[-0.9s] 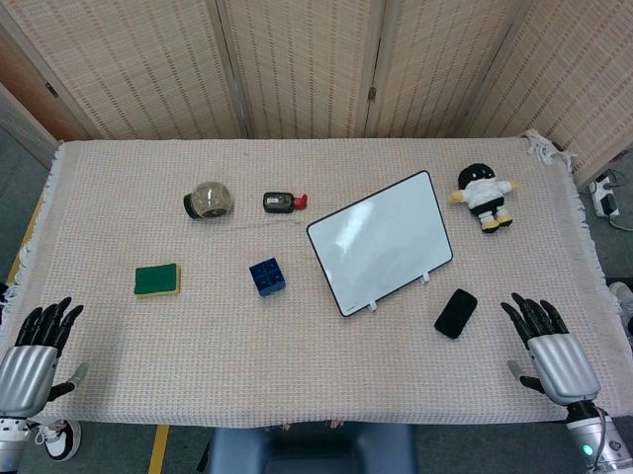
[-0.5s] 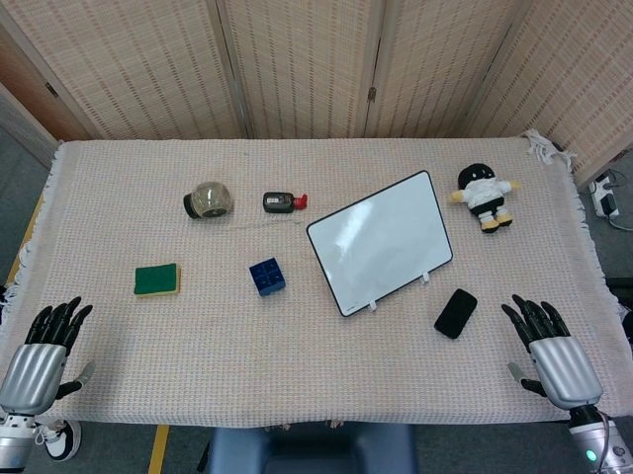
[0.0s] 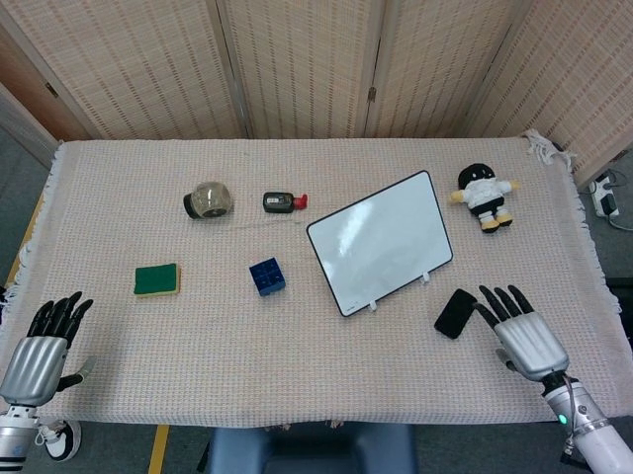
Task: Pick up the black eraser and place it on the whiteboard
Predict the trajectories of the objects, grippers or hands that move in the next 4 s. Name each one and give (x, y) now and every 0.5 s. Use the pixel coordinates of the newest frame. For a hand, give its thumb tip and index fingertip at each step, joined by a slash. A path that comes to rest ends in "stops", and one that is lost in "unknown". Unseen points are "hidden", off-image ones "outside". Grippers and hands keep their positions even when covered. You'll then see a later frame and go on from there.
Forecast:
black eraser: (456, 313) (456, 313) (456, 313) (456, 310) (450, 290) (418, 270) (393, 255) stops
right robot hand: (497, 350)/(475, 304) (458, 323)/(446, 300) (447, 319)/(438, 299) (445, 315)/(438, 296) (440, 297)/(438, 276) (409, 279)/(407, 257) (385, 266)/(379, 240) (400, 278)/(383, 236) (482, 358)/(472, 302)

